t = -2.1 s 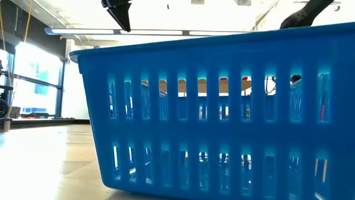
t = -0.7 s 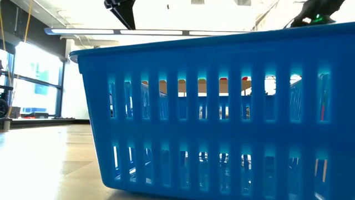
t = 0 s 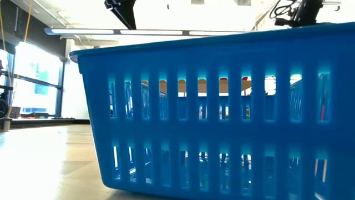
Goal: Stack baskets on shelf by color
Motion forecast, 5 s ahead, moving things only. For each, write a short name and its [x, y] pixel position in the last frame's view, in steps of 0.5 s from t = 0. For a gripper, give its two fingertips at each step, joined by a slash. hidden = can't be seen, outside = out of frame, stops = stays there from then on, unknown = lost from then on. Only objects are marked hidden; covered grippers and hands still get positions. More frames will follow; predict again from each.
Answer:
green plastic basket: hidden [260, 35] [235, 25] [214, 15] [206, 8] [201, 20] [197, 30] hidden hidden hidden hidden
robot's right gripper: [292, 50]/[292, 50] [272, 38]/[272, 38] [244, 27]/[244, 27] [222, 21]/[222, 21] [214, 6]/[214, 6] [211, 20]/[211, 20] [204, 40]/[204, 40] [204, 54]/[204, 54] [206, 59]/[206, 59] [204, 58]/[208, 60] [208, 42]/[213, 45]

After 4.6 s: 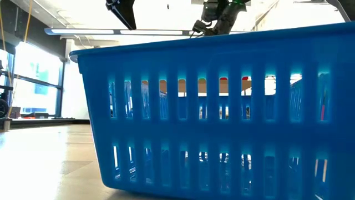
red plastic basket: [336, 114] [336, 114] [336, 114] [336, 114] [336, 114] [336, 114] [336, 114] [336, 114] [335, 112] [330, 103] [308, 84]
robot's left gripper: [132, 30]/[135, 30] [132, 30]/[135, 30] [132, 31]/[135, 28] [128, 31]/[131, 27] [127, 25]/[132, 19] stops
robot's right gripper: [204, 57]/[208, 60] [211, 38]/[215, 41] [213, 30]/[216, 33] [238, 33]/[240, 35] [273, 34]/[275, 37] [302, 39]/[305, 43] [332, 54]/[332, 60] outside outside outside [307, 50]/[307, 50]

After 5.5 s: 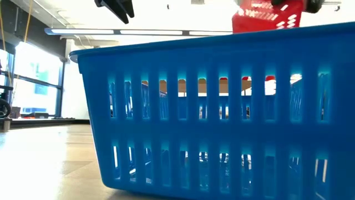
red plastic basket: [267, 34] [238, 13] [239, 13] [237, 25] [234, 44] hidden hidden hidden hidden hidden hidden
robot's left gripper: [128, 23]/[133, 18] [132, 22]/[137, 16] [133, 21]/[138, 15] [133, 21]/[138, 15] [133, 21]/[138, 15] [133, 21]/[138, 15] [133, 21]/[139, 15] [132, 21]/[139, 15] [132, 21]/[139, 15] [132, 23]/[142, 14] [133, 26]/[145, 14]
robot's right gripper: [274, 7]/[274, 7] outside outside [248, 23]/[248, 23] [241, 43]/[241, 43] [241, 52]/[241, 52] [242, 52]/[240, 52] [240, 49]/[238, 48] [241, 47]/[239, 46] [244, 35]/[244, 36] [244, 20]/[245, 24]

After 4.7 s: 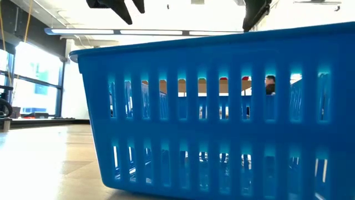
blue plastic basket: [225, 114] [225, 114] [225, 114] [222, 113] [209, 108] [151, 102] [166, 49] [177, 9] [168, 21] [157, 36] [153, 32]
robot's left gripper: [132, 24]/[143, 15] [132, 30]/[144, 18] [136, 49]/[154, 35] [149, 83]/[172, 71] [137, 131]/[160, 127] [160, 117]/[161, 117] [186, 46]/[186, 46] [175, 20]/[175, 20] [162, 28]/[162, 28] [149, 41]/[149, 41] [143, 41]/[143, 41]
robot's right gripper: [244, 29]/[245, 32] [244, 13]/[246, 19] [246, 2]/[248, 10] outside/[250, 5] outside/[251, 5] outside/[251, 5] [249, 3]/[251, 9] [243, 12]/[245, 17] [241, 20]/[243, 23] [239, 19]/[240, 23] [237, 22]/[239, 25]

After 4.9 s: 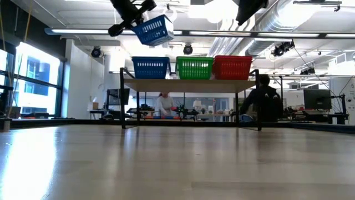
blue plastic basket: [154, 31] [150, 38] [151, 45] [151, 51] [151, 55] [150, 58] [150, 60] [150, 62] [151, 64] stops
robot's left gripper: [146, 39]/[146, 39] [141, 44]/[141, 44] [145, 54]/[145, 54] [141, 58]/[141, 58] [142, 58]/[142, 58] [138, 59]/[138, 59] [138, 59]/[141, 58] [139, 58]/[143, 56] [136, 55]/[140, 54] [142, 52]/[145, 50] [143, 43]/[145, 40]
robot's right gripper: [237, 21]/[239, 24] [235, 22]/[237, 25] [233, 21]/[235, 24] [233, 21]/[235, 24] [235, 22]/[237, 25] [235, 22]/[237, 25] [236, 22]/[238, 25] [236, 22]/[238, 25] [236, 21]/[238, 25] [251, 15]/[251, 21] outside/[281, 3]

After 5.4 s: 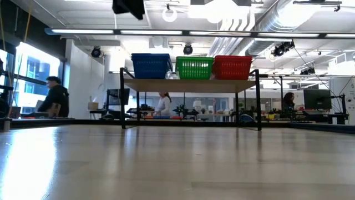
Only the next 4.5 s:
green plastic basket: hidden hidden hidden hidden hidden hidden hidden hidden [328, 56] [276, 33]
robot's left gripper: [141, 20]/[143, 16] [144, 11]/[145, 6] outside outside outside outside outside outside outside [131, 3]/outside
robot's right gripper: outside outside outside outside outside outside outside outside outside [250, 10]/[250, 10]

